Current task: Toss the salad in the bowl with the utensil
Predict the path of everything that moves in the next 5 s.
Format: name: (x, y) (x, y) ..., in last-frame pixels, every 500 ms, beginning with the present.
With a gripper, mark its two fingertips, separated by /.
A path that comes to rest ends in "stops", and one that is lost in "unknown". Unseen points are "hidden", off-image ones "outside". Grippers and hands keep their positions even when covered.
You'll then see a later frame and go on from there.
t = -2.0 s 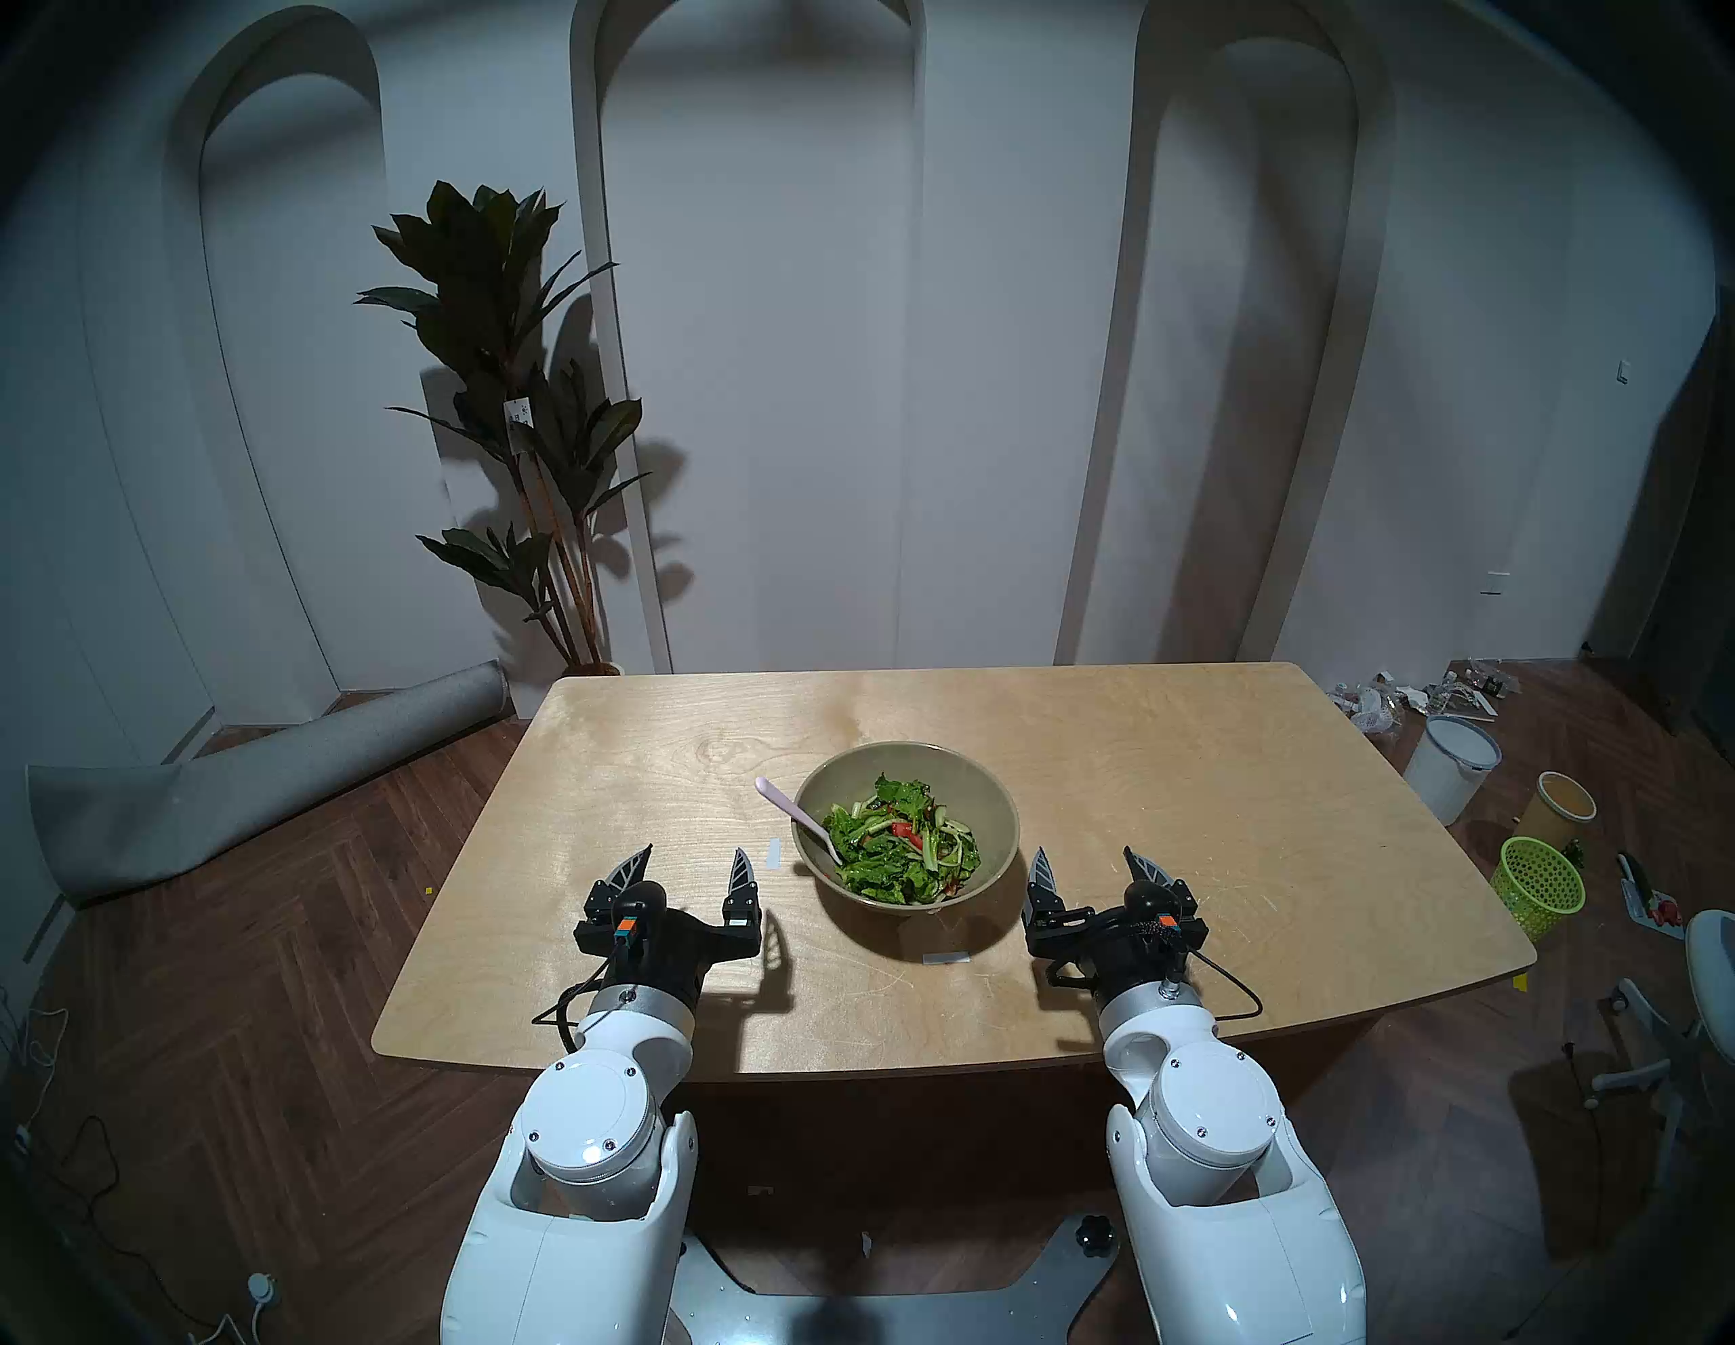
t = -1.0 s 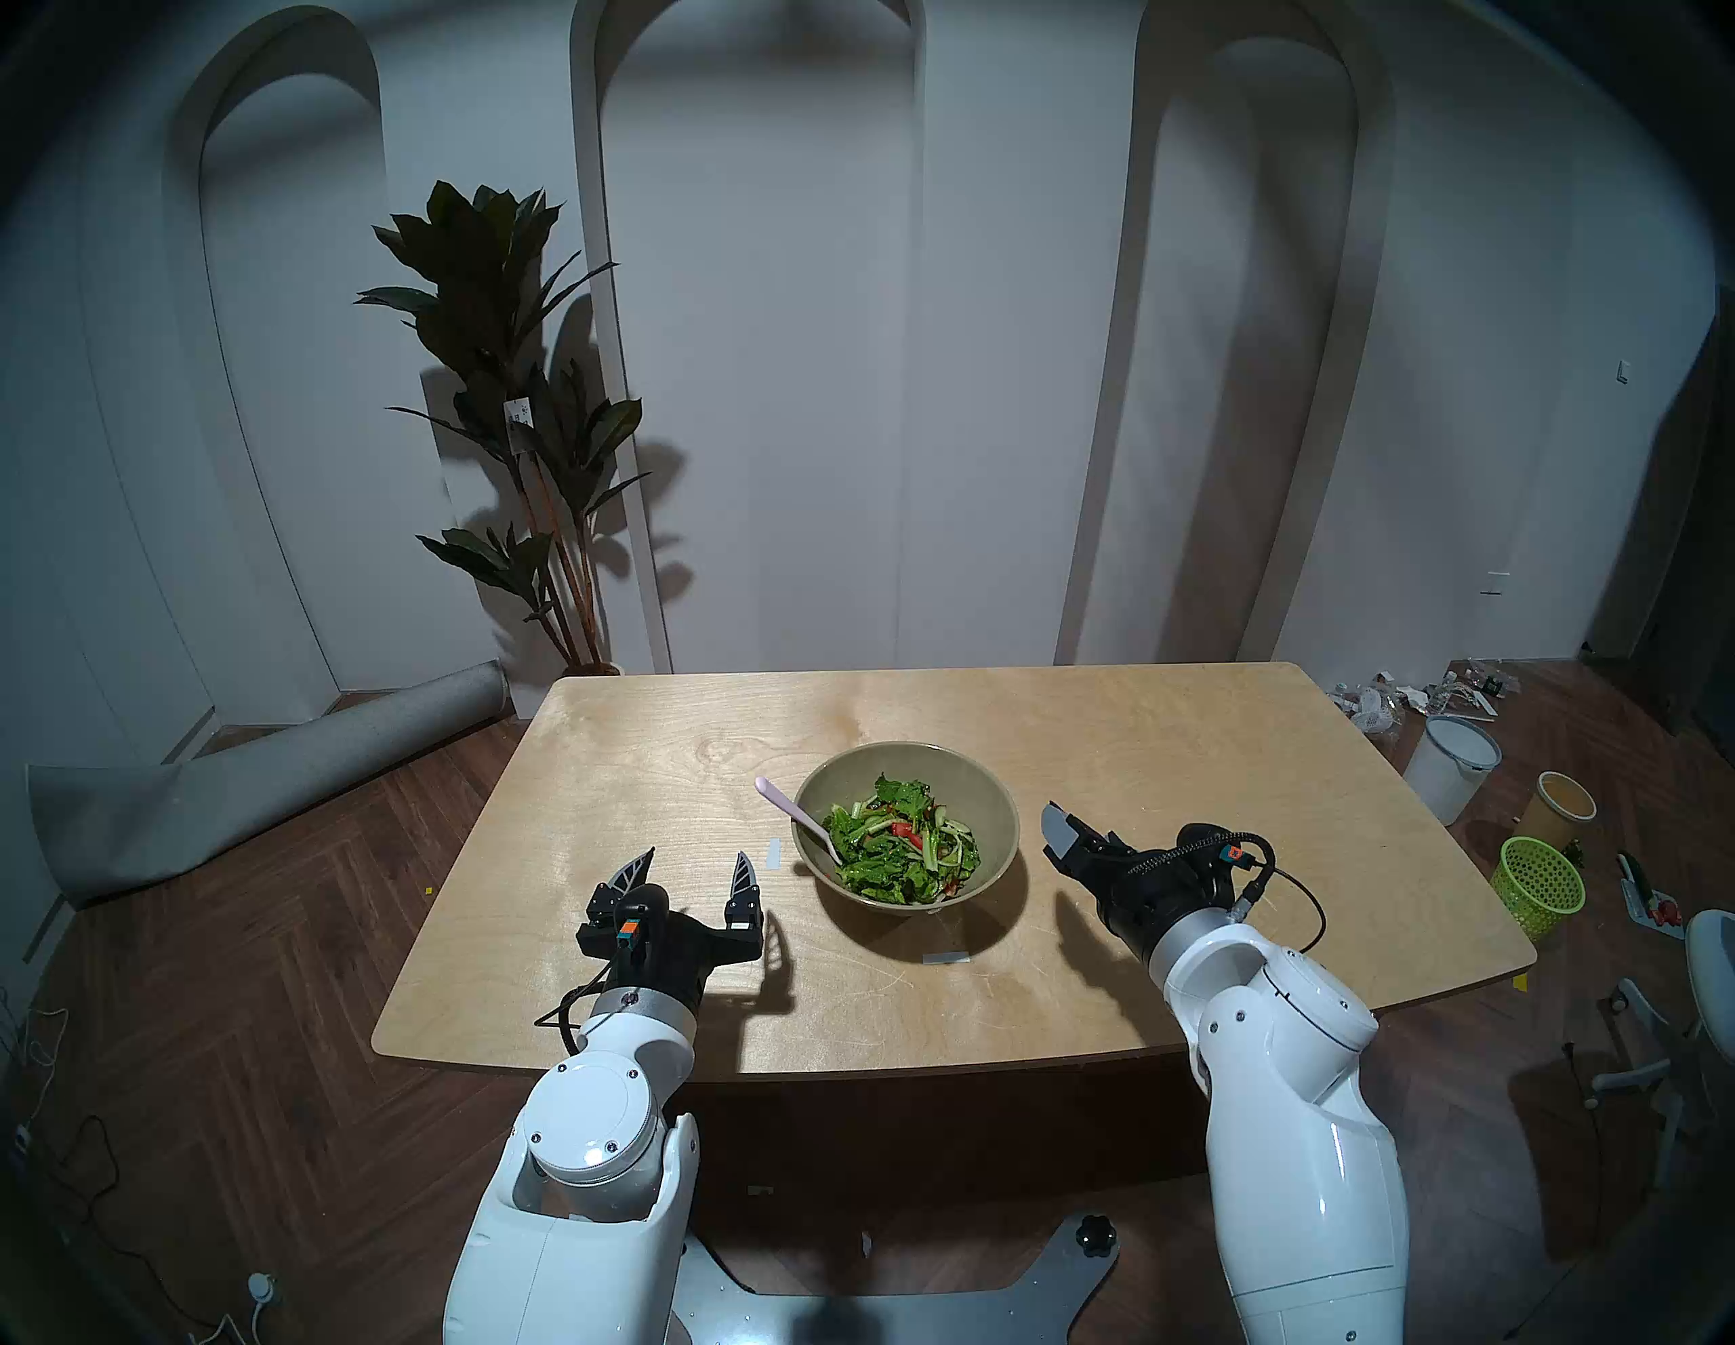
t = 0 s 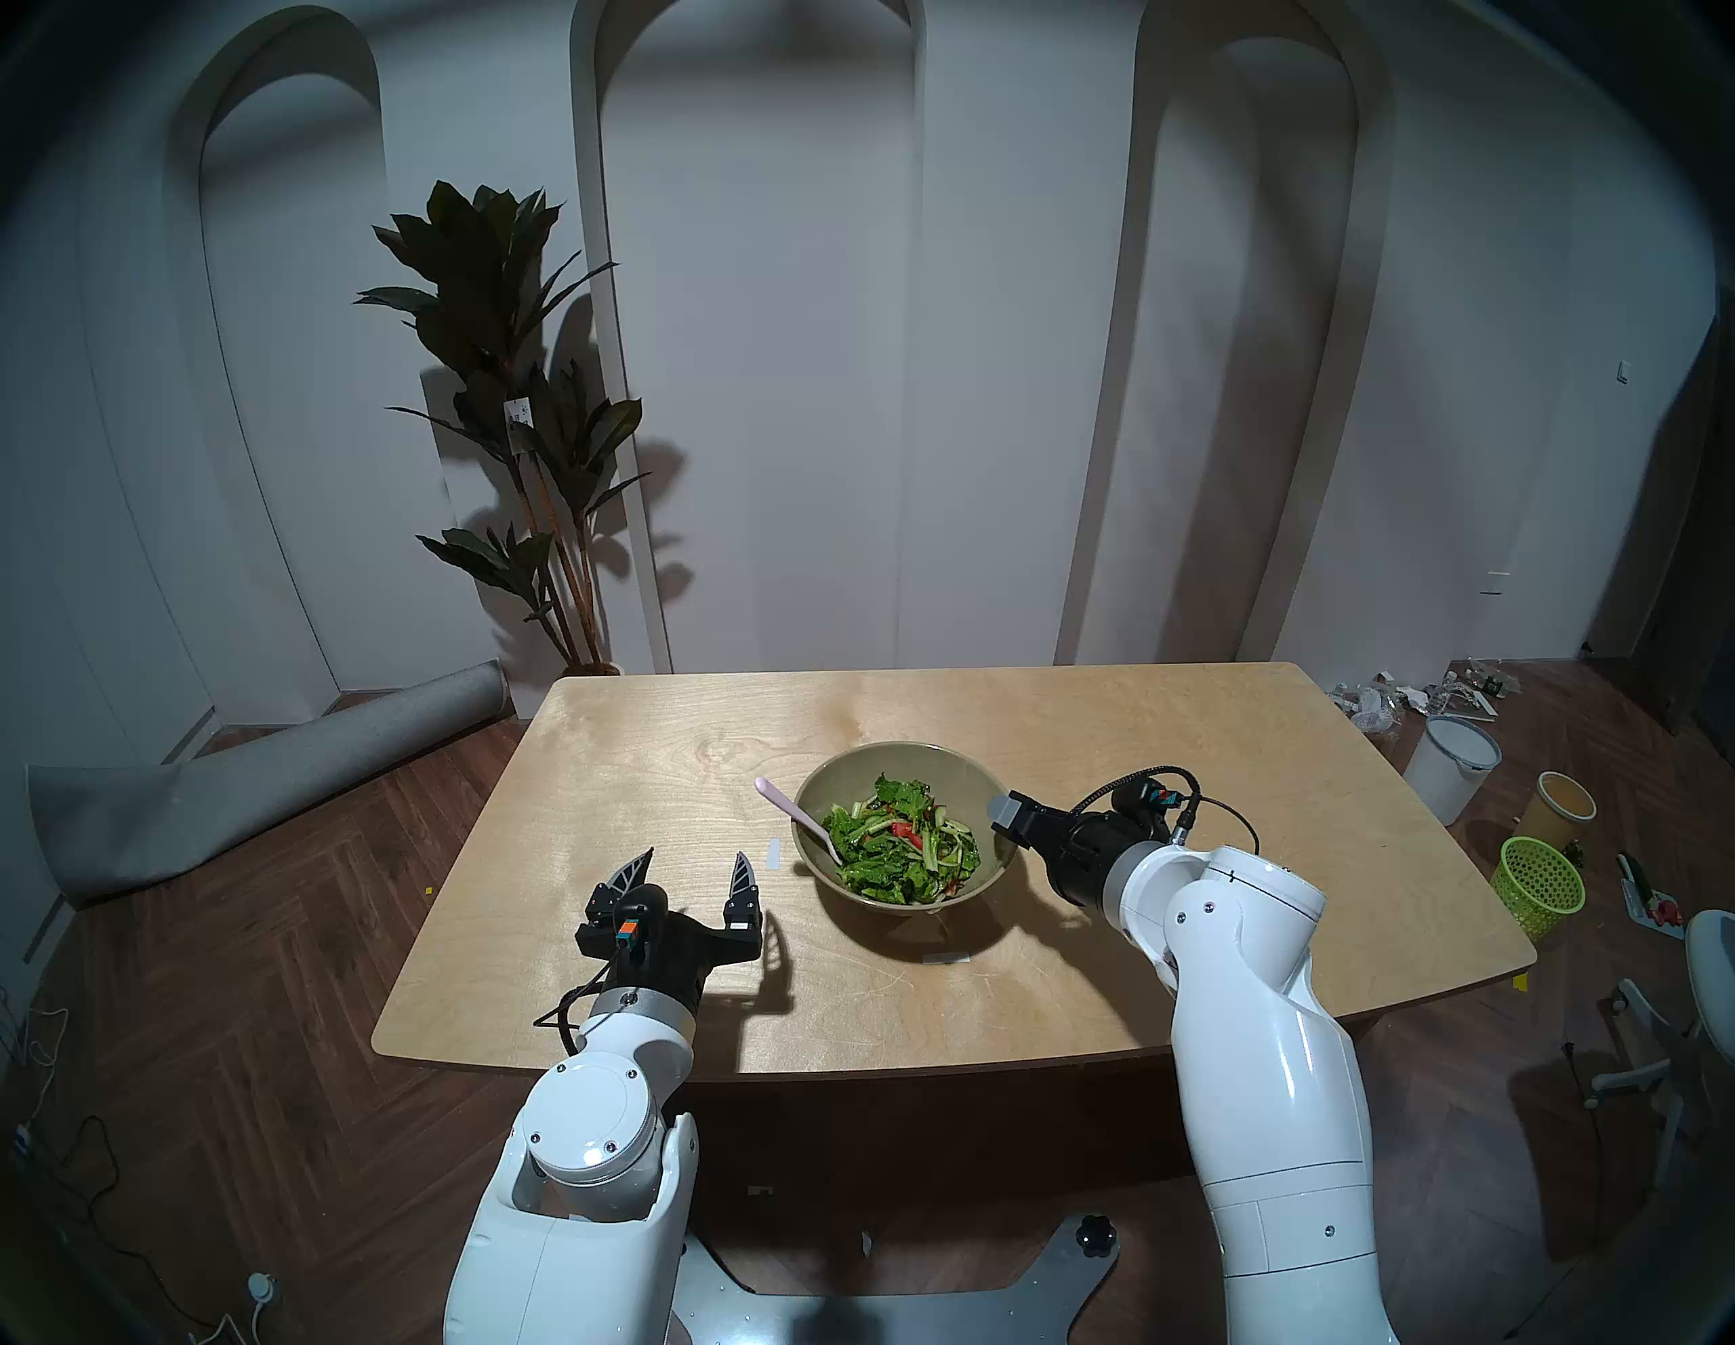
robot's left gripper: (649, 857)/(733, 858) (649, 857)/(733, 858) (649, 857)/(733, 858) (649, 857)/(733, 858) (649, 857)/(733, 858) (636, 821)/(722, 819) (637, 800)/(718, 786) (680, 829)/(736, 791) (692, 819)/(750, 779) (730, 825)/(798, 791) (737, 822)/(805, 790)
robot's right gripper: (1037, 837)/(982, 805) (1016, 834)/(968, 807) (995, 832)/(966, 815) (983, 828)/(967, 819) stops

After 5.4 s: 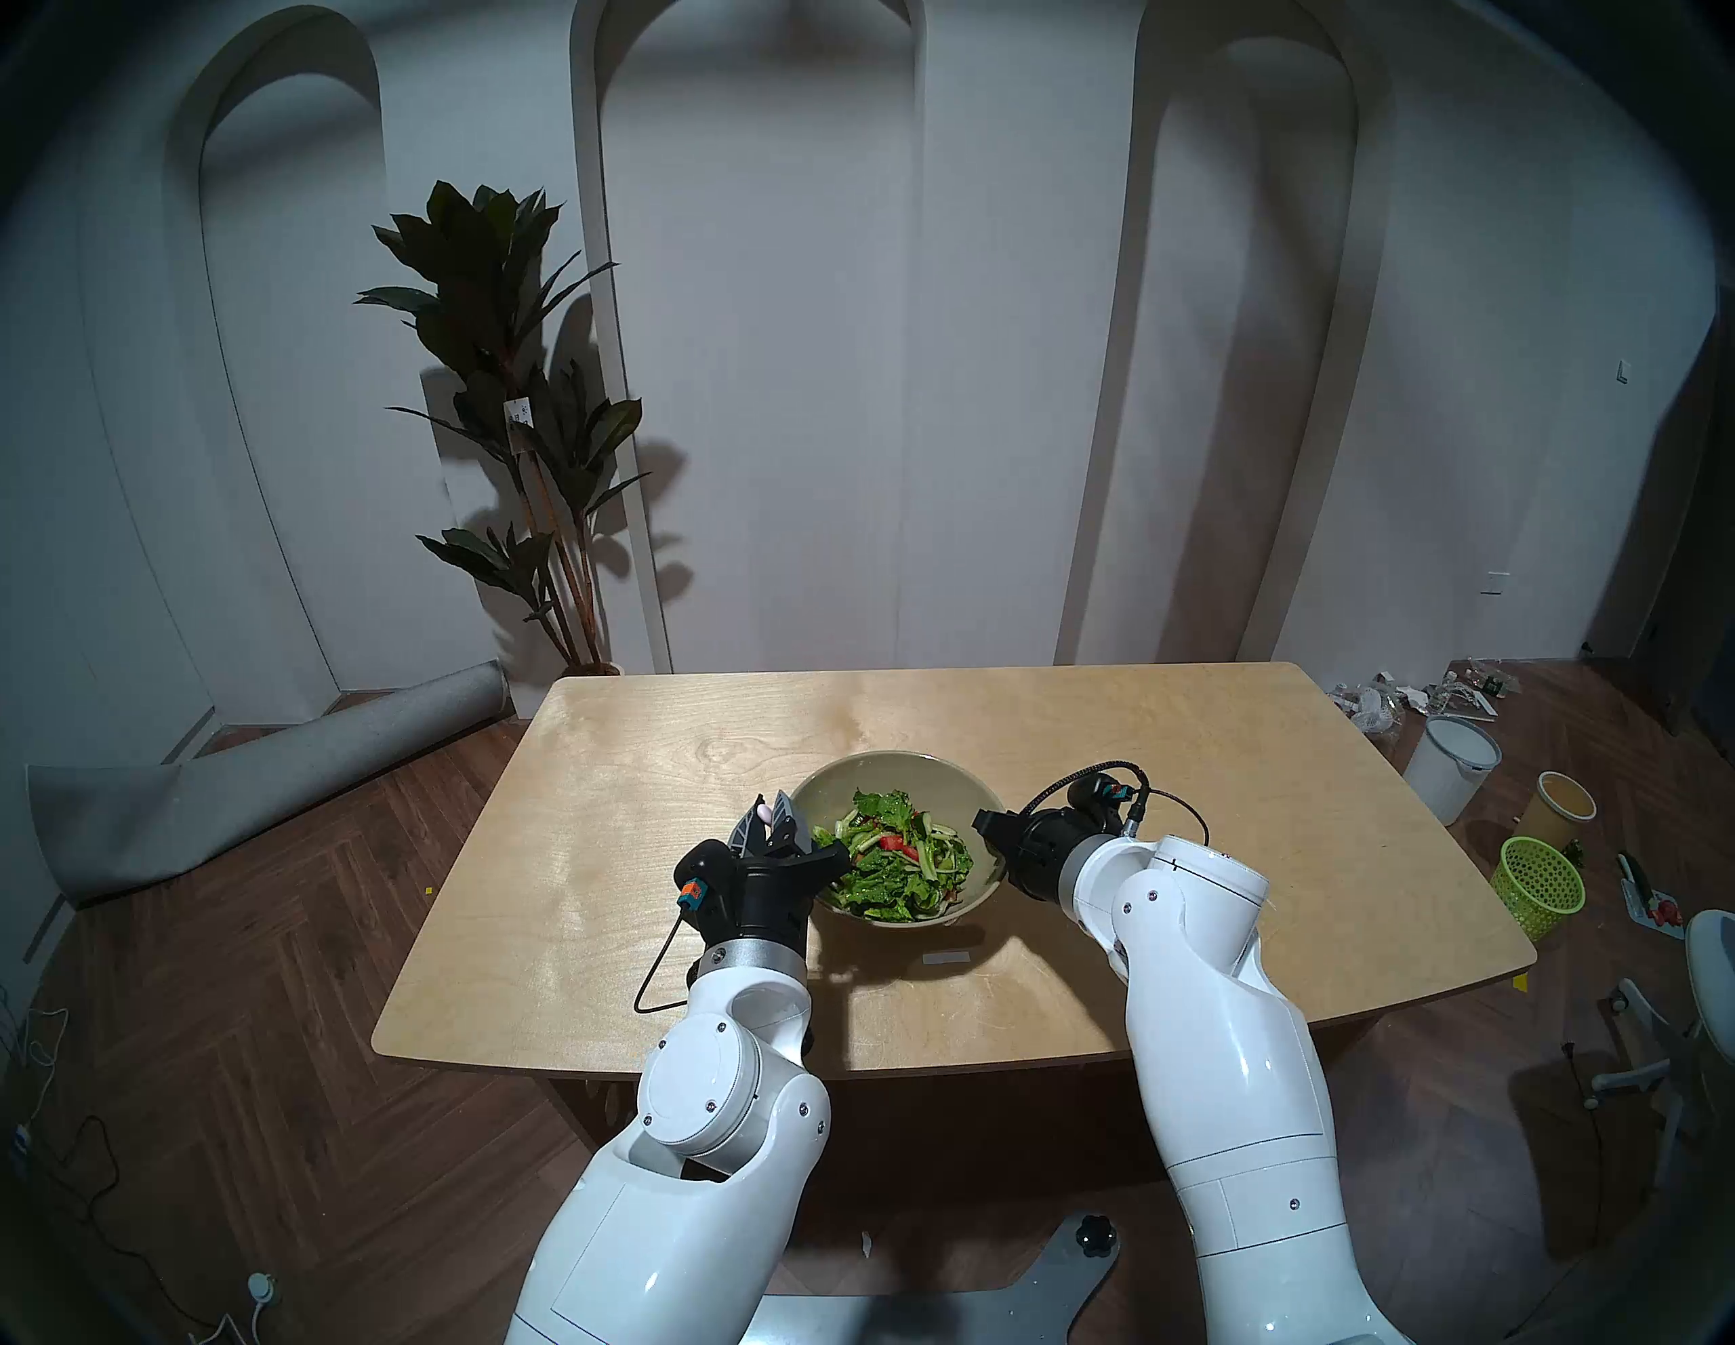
pink spoon: (800, 852) (802, 852) (808, 852) (834, 817) (860, 782) (867, 767) (857, 756) (860, 771) (867, 791) (876, 805) (876, 778)
robot's left gripper: (753, 806)/(781, 793) (762, 806)/(784, 795) (769, 807)/(789, 798) (797, 782)/(800, 781) (824, 733)/(826, 732) (856, 708)/(858, 708) (843, 693)/(845, 693) (848, 728)/(850, 728) (868, 757)/(870, 758) (869, 761)/(870, 762) (864, 719)/(866, 719)

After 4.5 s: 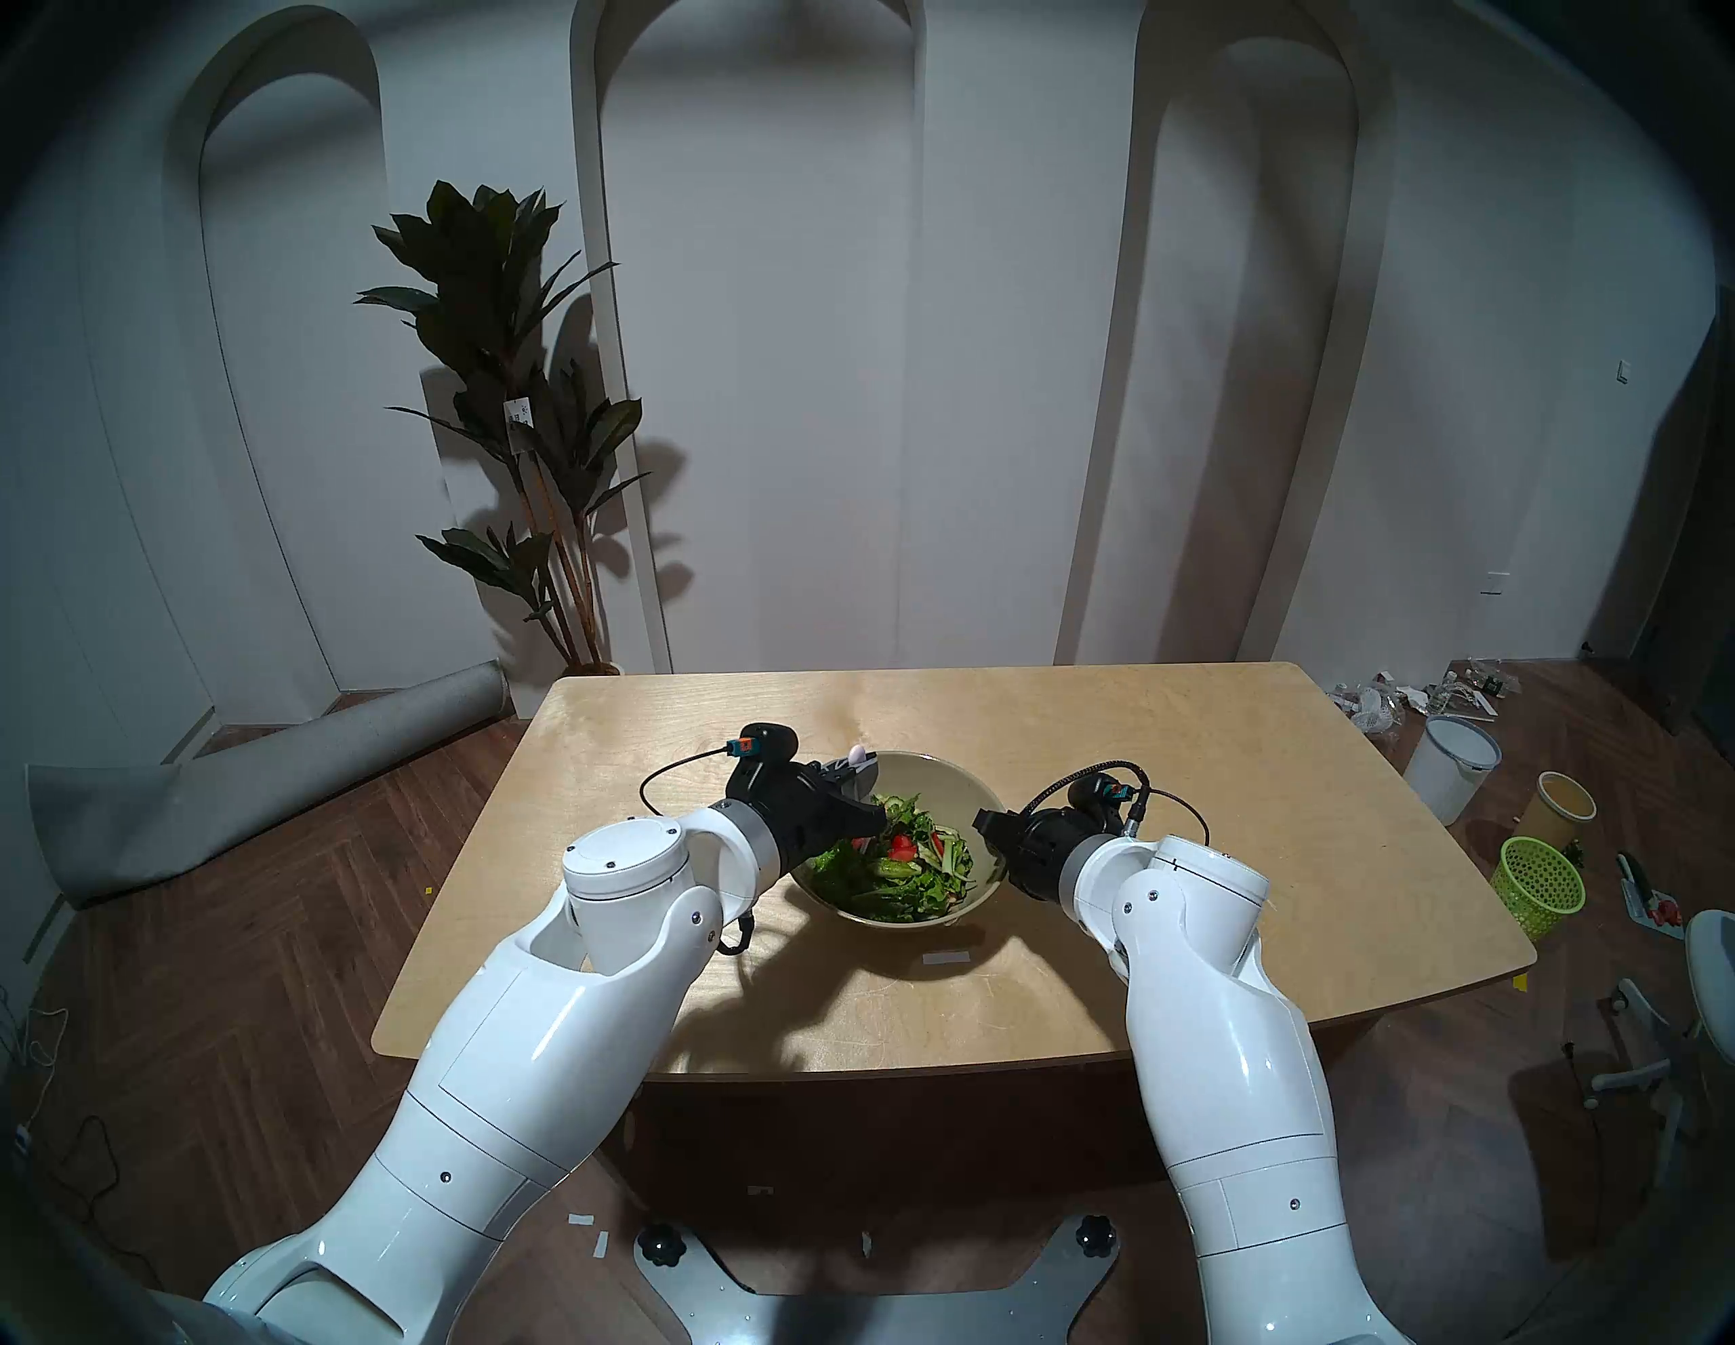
pink spoon: (876, 805) (876, 778) (869, 769) (850, 735) (872, 753) (873, 764) (867, 771) (862, 789) (857, 811) (849, 808) (864, 791)
robot's left gripper: (869, 761)/(870, 762) (864, 719)/(866, 719) (882, 717)/(884, 718) (841, 670)/(843, 670) (880, 702)/(881, 702) (880, 676)/(882, 677) (871, 711)/(872, 712) (869, 746)/(870, 747) (857, 775)/(858, 775) (852, 775)/(853, 775) (861, 755)/(863, 755)

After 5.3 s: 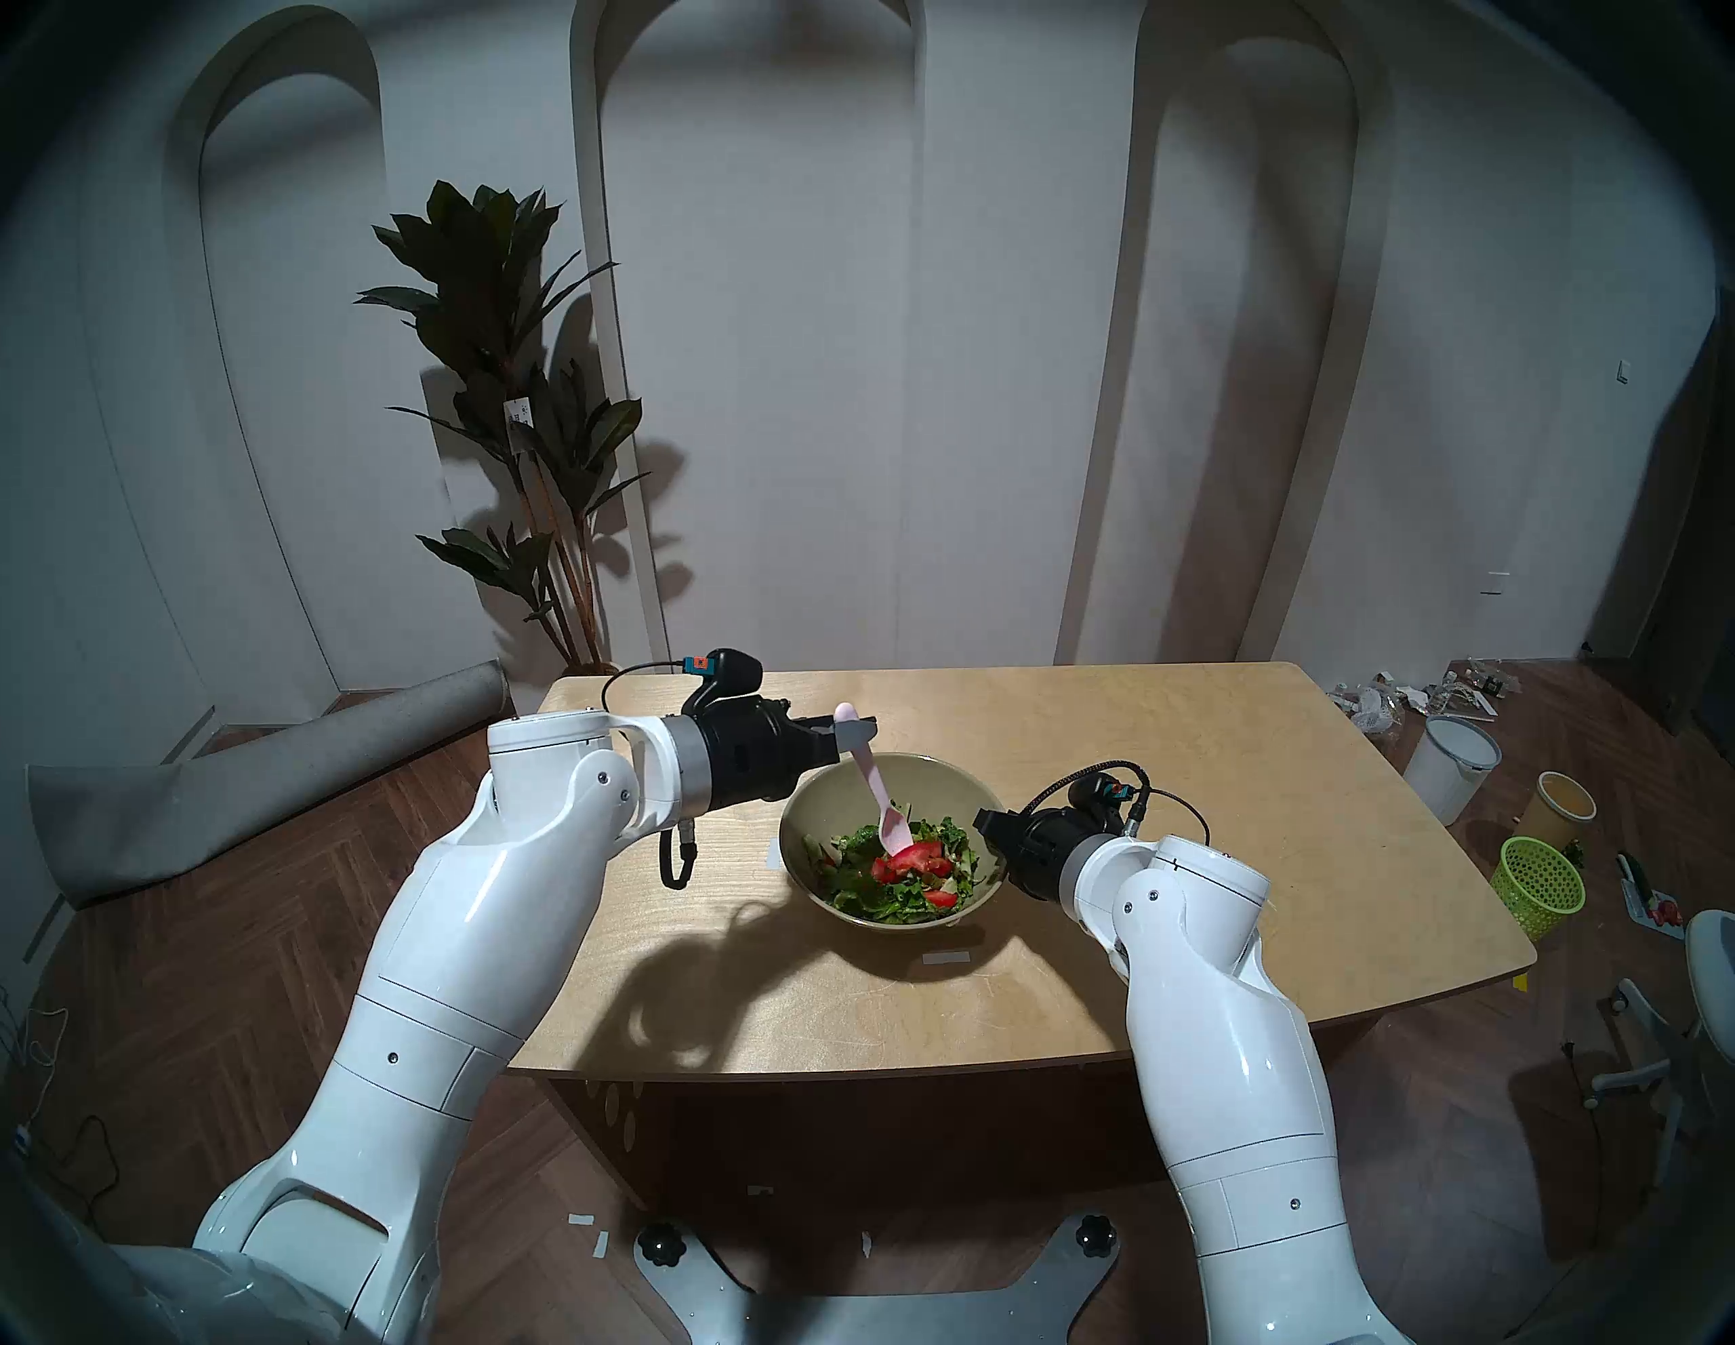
pink spoon: (873, 781) (859, 738) (817, 747) (822, 797) (839, 842) (867, 865) (851, 821) (851, 805) (877, 769) (901, 805) (895, 832)
robot's left gripper: (868, 730)/(870, 730) (850, 686)/(852, 686) (799, 685)/(801, 685) (804, 733)/(807, 733) (801, 798)/(804, 798) (830, 834)/(833, 834) (831, 797)/(834, 796) (833, 765)/(835, 764) (841, 709)/(843, 708) (893, 754)/(895, 753) (898, 800)/(900, 800)

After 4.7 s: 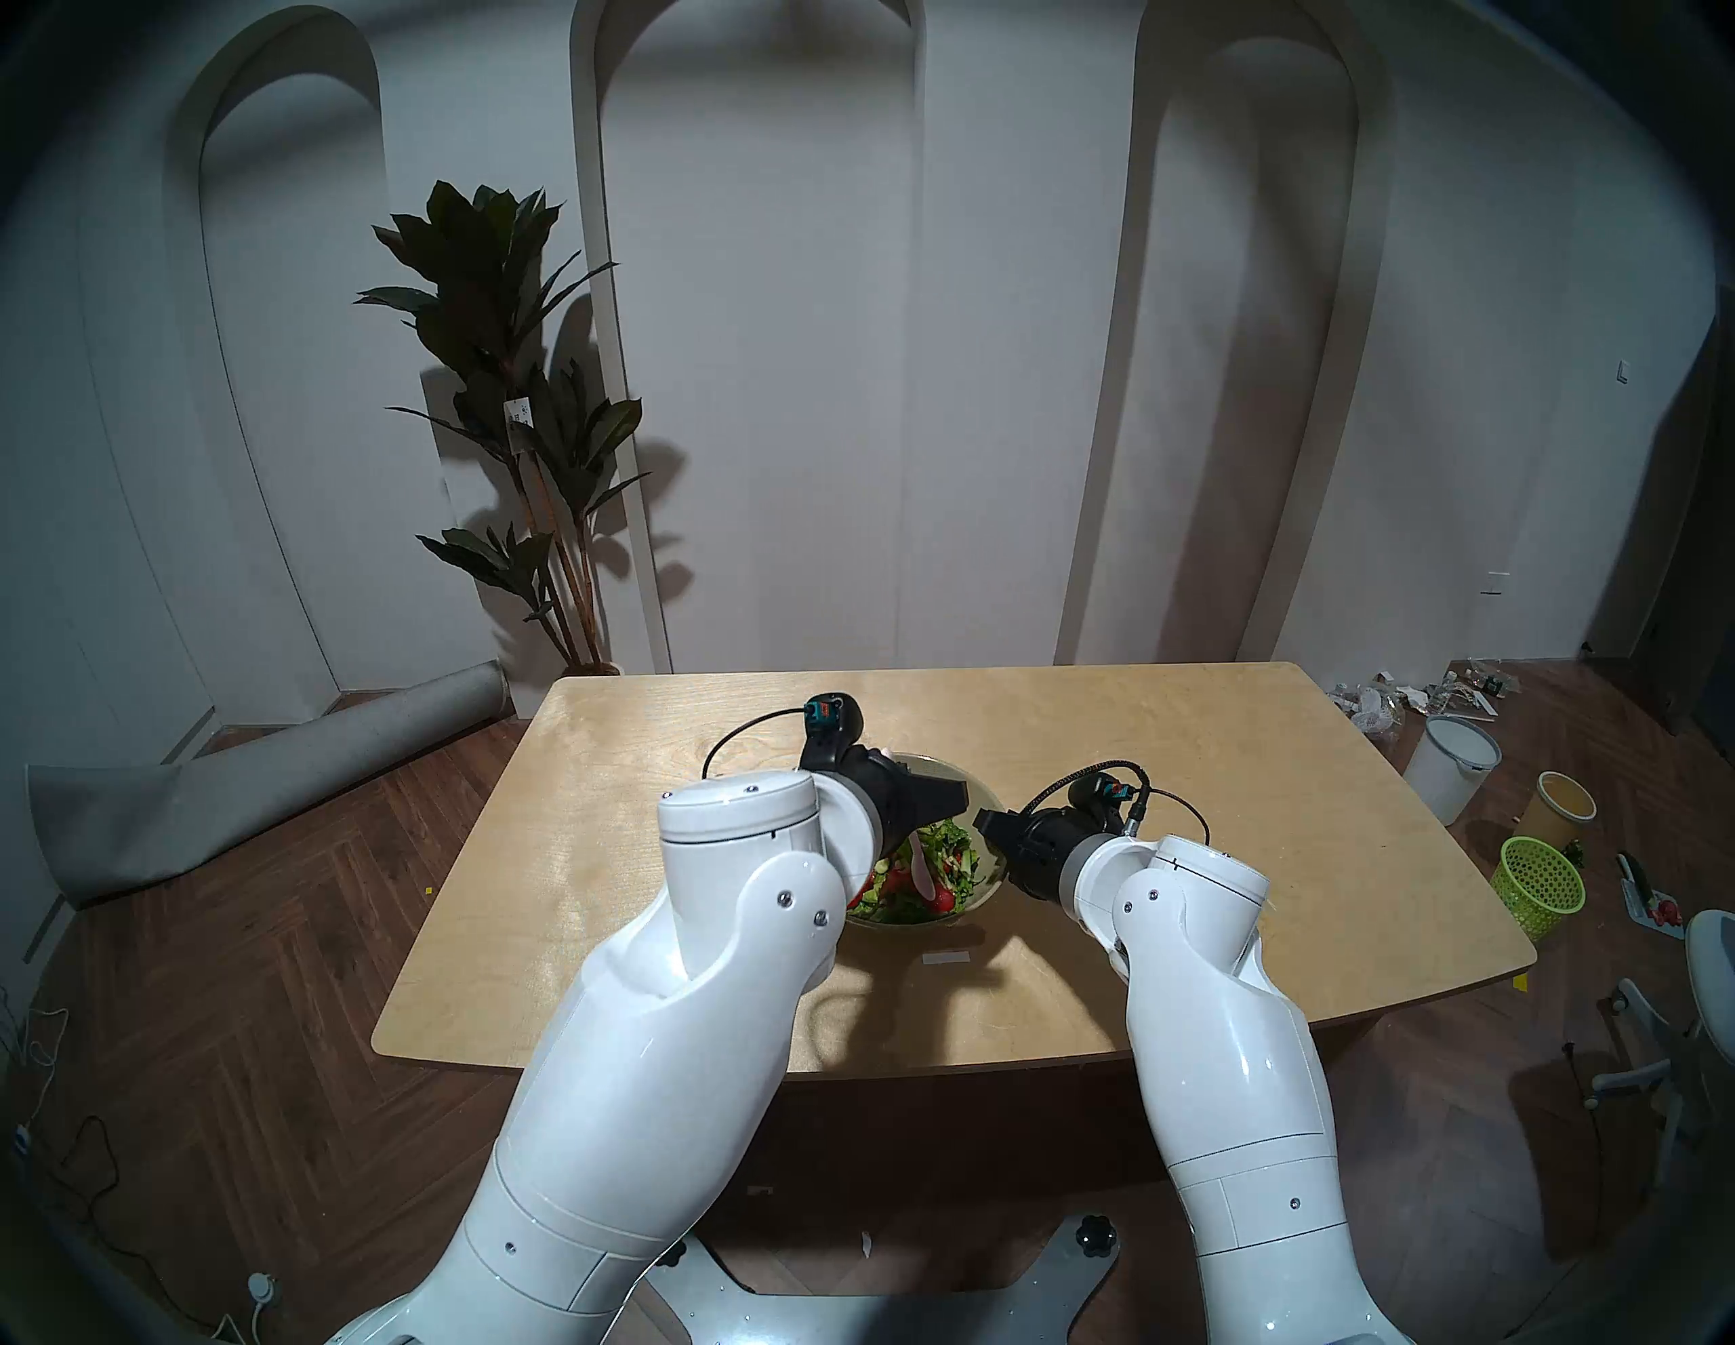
pink spoon: (908, 835) (887, 830) (866, 826) (846, 817) (836, 792) (844, 759) (872, 753) (881, 774) (890, 796) (893, 810) (874, 795)
robot's left gripper: (895, 776)/(898, 776) (899, 812)/(902, 812) (875, 802)/(878, 803) (832, 780)/(835, 780) (812, 742)/(814, 743) (824, 685)/(826, 685) (879, 703)/(882, 703) (922, 736)/(925, 736) (932, 768)/(934, 768) (895, 753)/(897, 754) (869, 742)/(872, 743)

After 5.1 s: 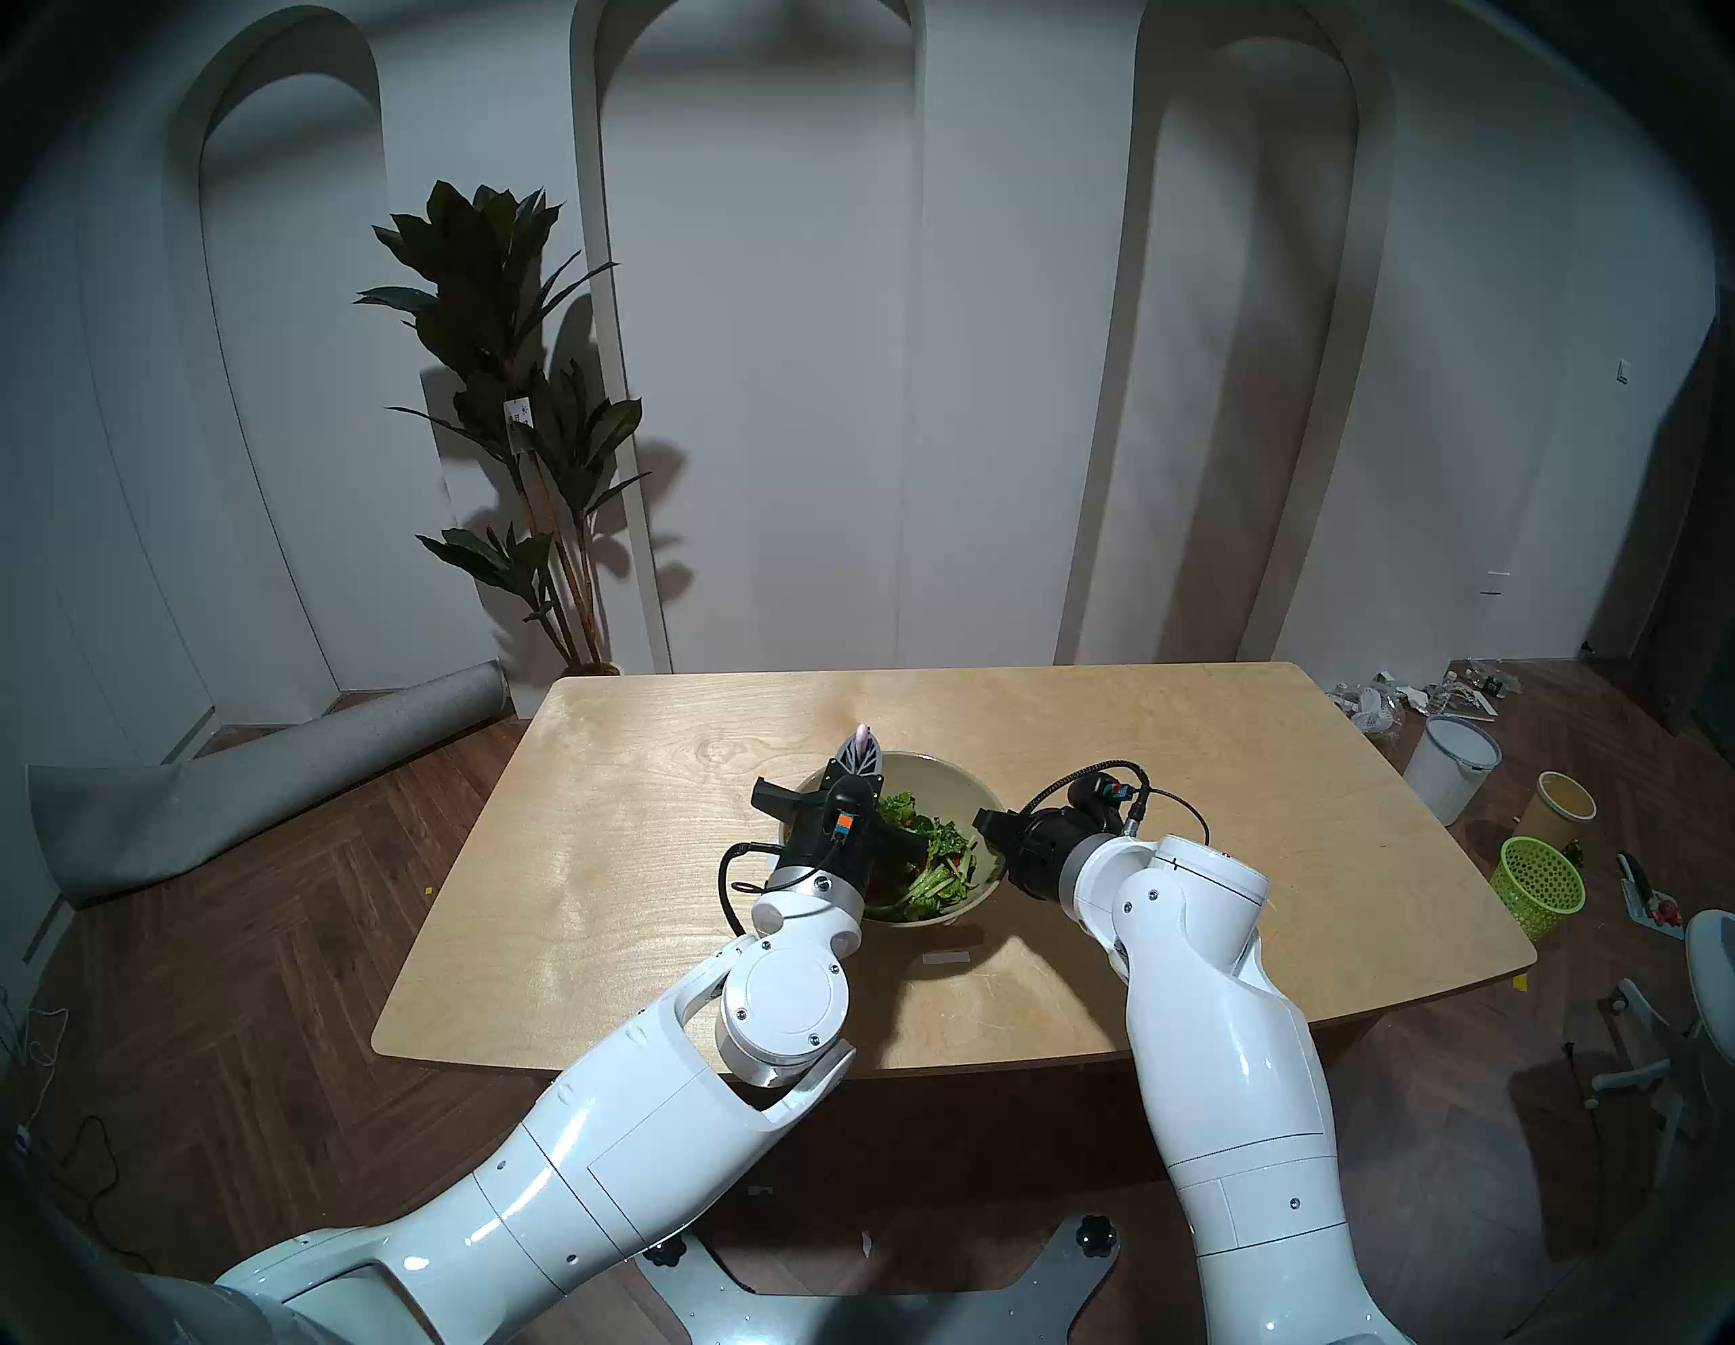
pink spoon: (870, 792) (859, 778) (878, 746) (860, 765) (855, 780) (862, 790) (860, 791) (856, 764) (863, 750) (835, 769) (816, 794)
robot's left gripper: (862, 736)/(864, 736) (847, 715)/(849, 716) (872, 682)/(875, 682) (843, 702)/(846, 703) (838, 718)/(840, 719) (856, 741)/(859, 742) (855, 754)/(857, 754) (860, 721)/(862, 721) (857, 689)/(860, 690) (797, 709)/(799, 710) (789, 743)/(792, 744)

